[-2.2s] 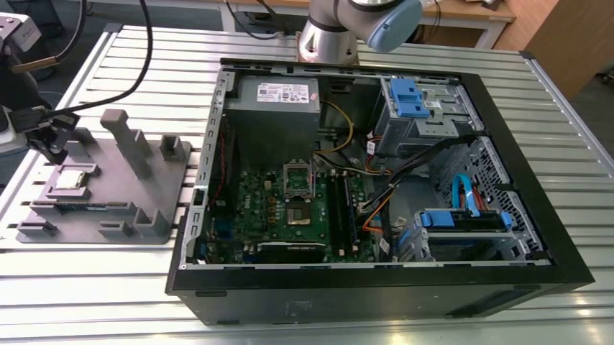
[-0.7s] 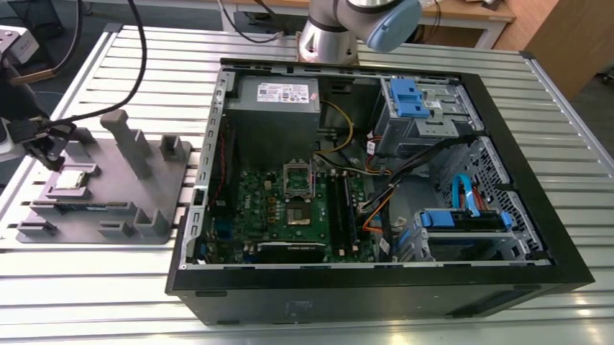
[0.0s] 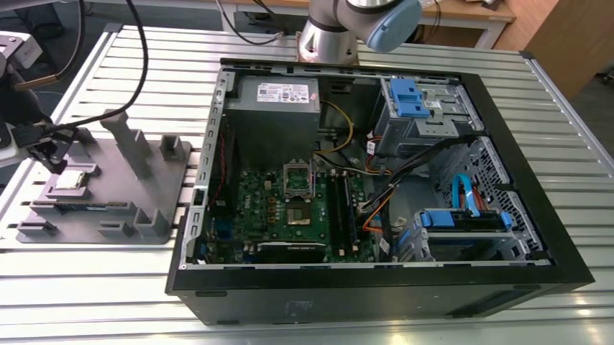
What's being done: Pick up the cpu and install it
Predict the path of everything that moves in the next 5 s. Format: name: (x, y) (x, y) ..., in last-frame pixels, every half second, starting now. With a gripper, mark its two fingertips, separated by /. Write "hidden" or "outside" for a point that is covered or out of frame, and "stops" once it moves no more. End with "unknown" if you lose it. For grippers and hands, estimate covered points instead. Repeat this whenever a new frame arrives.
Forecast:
gripper: (64, 179)/(64, 179) (64, 180)/(64, 180) (66, 182)/(66, 182) (66, 182)/(66, 182) (67, 182)/(66, 182) (75, 182)/(58, 181) (80, 182)/(51, 180) (83, 182)/(47, 180) (84, 183)/(48, 181) (87, 185)/(51, 184) (89, 187)/(53, 187)

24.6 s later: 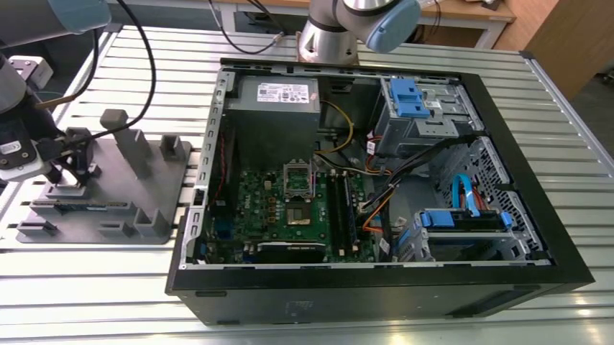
silver square CPU: (70, 178) (69, 177) (68, 176) (67, 175) (66, 175) (63, 172) (60, 169) (55, 163) (51, 158) (49, 156) (47, 153)
gripper: (87, 189)/(64, 189) (86, 188)/(62, 188) (86, 187)/(62, 187) (86, 187)/(61, 187) (85, 187)/(61, 187) (83, 184)/(58, 184) (79, 180)/(54, 180) (74, 175)/(49, 175) (69, 169)/(43, 169) (65, 164)/(38, 164) (64, 163)/(37, 163)

